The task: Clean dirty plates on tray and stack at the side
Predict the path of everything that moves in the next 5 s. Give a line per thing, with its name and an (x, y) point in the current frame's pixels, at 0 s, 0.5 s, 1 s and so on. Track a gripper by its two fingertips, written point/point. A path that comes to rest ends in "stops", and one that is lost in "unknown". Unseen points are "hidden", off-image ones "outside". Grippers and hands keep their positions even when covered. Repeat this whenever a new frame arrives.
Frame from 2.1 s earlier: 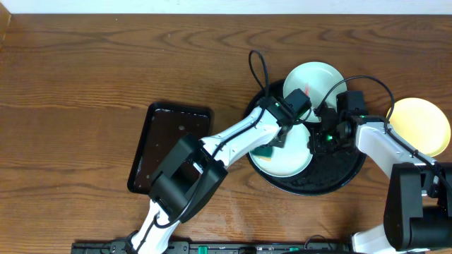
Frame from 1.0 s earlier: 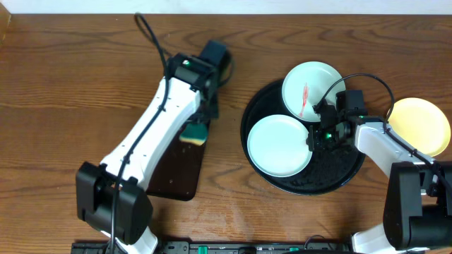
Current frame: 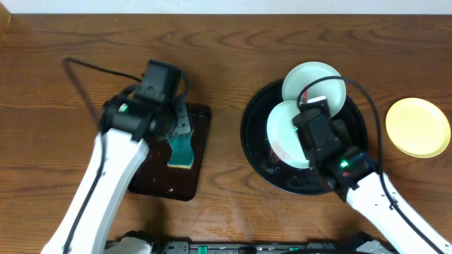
pale green plate: (295, 134) (290, 125) (286, 126) (287, 125) (288, 125) (299, 116) (343, 104) (415, 108) (417, 114) (418, 120) (420, 126)
robot's left gripper: (162, 124)/(185, 120) (152, 124)/(184, 119) stops
robot's right gripper: (326, 126)/(326, 126) (320, 118)/(320, 118) (315, 118)/(315, 118) (317, 118)/(317, 118) (317, 118)/(317, 118) (319, 117)/(319, 117) (358, 102)/(358, 102) (445, 133)/(445, 133) (442, 133)/(447, 144) (351, 82)/(368, 84) (339, 87)/(353, 88)

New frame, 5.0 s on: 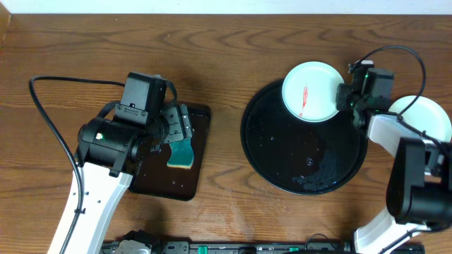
green and yellow sponge: (181, 148) (181, 148) (181, 148) (181, 148) (181, 148) (181, 148) (179, 149) (178, 149) (183, 151) (180, 154) (191, 151)
pale green plate: (314, 92) (313, 102) (299, 127) (294, 144) (299, 148) stops
robot's left gripper: (152, 124)/(185, 119) (152, 124)/(185, 119) (152, 124)/(185, 119) (152, 124)/(185, 119) (147, 127)/(184, 119) (171, 148)/(191, 146) (177, 151)/(179, 150) (165, 144)/(181, 139) (178, 145)/(180, 144) (167, 145)/(182, 142) (178, 152)/(179, 151)
robot's right gripper: (339, 87)/(353, 88) (341, 96)/(341, 96) (331, 133)/(331, 133) (323, 140)/(329, 141) (316, 121)/(327, 120) (314, 130)/(323, 130) (314, 133)/(322, 132) (315, 133)/(322, 132) (325, 138)/(332, 138) (342, 140)/(349, 142) (338, 133)/(346, 135)

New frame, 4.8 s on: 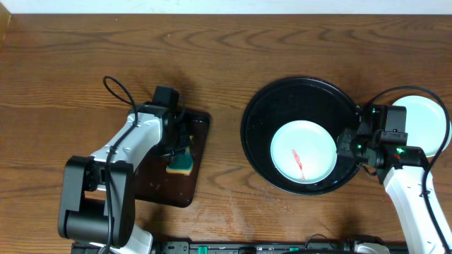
green and yellow sponge: (181, 156) (207, 144) (232, 132) (265, 131) (282, 147) (273, 148) (287, 153) (286, 153) (268, 146) (271, 146) (271, 152)
pale green plate: (304, 152) (299, 149) (294, 147) (290, 146) (289, 148) (287, 147) stops
robot's left gripper: (178, 152)/(179, 151) (173, 148)/(174, 148) (212, 121)/(214, 121) (267, 123)/(268, 123) (284, 145)/(285, 145) (263, 139)/(265, 139) (295, 146)/(296, 146) (285, 150)/(286, 150) (252, 132)/(254, 133) (293, 142)/(294, 142) (266, 141)/(267, 142)
robot's right gripper: (339, 139)/(347, 141) (327, 138)/(336, 140) (325, 144)/(325, 144) (318, 146)/(319, 147) (317, 139)/(317, 139) (315, 142)/(315, 142) stops

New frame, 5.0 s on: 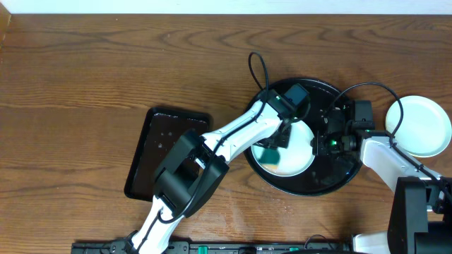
green and yellow sponge: (271, 152) (238, 151) (205, 151) (172, 150) stops
pale green plate: (283, 146) (284, 147) (285, 147) (285, 147) (294, 135) (299, 120) (290, 128) (289, 124) (288, 121) (283, 112) (286, 107)
robot's left gripper: (266, 141)/(267, 142) (252, 122)/(254, 122) (177, 107)/(179, 107) (159, 137)/(173, 135) (161, 130)/(184, 126) (154, 129)/(185, 123) stops
robot's right gripper: (313, 143)/(313, 143) (313, 144)/(313, 144) (313, 143)/(313, 143) (316, 143)/(316, 143) (327, 128)/(327, 128) (333, 117)/(333, 117) (319, 121)/(319, 121) (316, 119)/(316, 119) (316, 118)/(316, 118) (316, 111)/(316, 111) (316, 104)/(316, 104)

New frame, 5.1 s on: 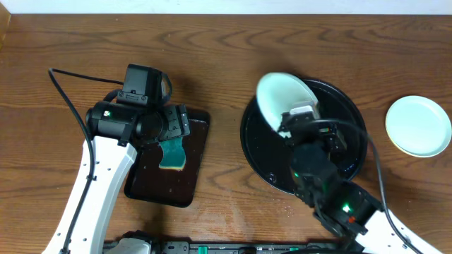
pale green plate: (287, 106) (316, 98) (373, 102) (402, 117) (419, 126) stops
robot's right gripper: (319, 105)/(319, 105) (344, 98)/(344, 98) (407, 117)/(407, 117) (444, 151)/(446, 155) (387, 78)/(406, 92) (274, 119)/(295, 97) (292, 114)/(324, 93) (312, 146)/(350, 134) (314, 149)/(351, 140) stops

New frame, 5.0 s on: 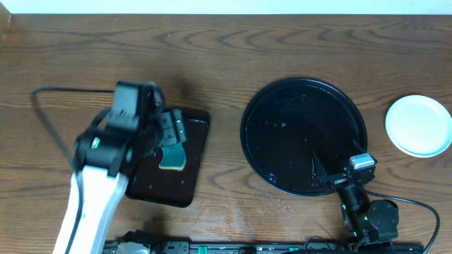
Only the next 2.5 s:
robot's left gripper: (149, 129)/(181, 122) (108, 125)/(143, 121) (113, 140)/(144, 134) (119, 148)/(149, 141) stops

